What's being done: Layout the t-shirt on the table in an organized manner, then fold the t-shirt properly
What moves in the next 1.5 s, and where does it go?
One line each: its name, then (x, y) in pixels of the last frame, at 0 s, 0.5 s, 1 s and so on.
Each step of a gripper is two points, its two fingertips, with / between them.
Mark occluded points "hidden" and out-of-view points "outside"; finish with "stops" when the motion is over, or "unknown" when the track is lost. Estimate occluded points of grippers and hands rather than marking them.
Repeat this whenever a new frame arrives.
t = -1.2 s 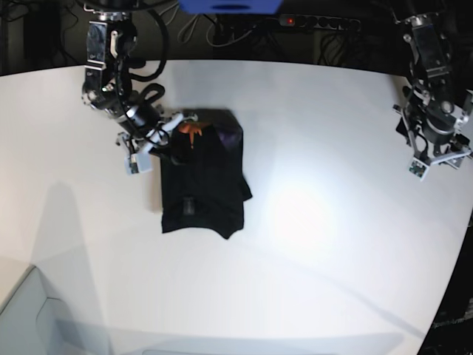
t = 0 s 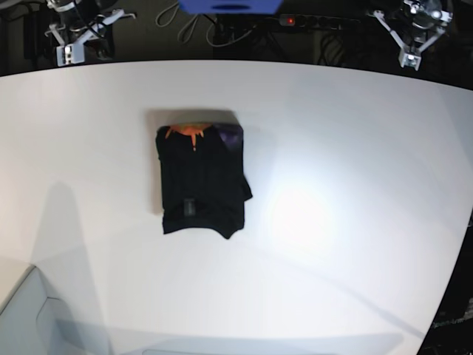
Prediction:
robot's left gripper: (396, 36)/(393, 35) (350, 25)/(347, 25) (336, 32)/(334, 32) (326, 33)/(324, 32)
robot's right gripper: (111, 57)/(109, 57) (139, 24)/(137, 24) (167, 2)/(166, 1) outside

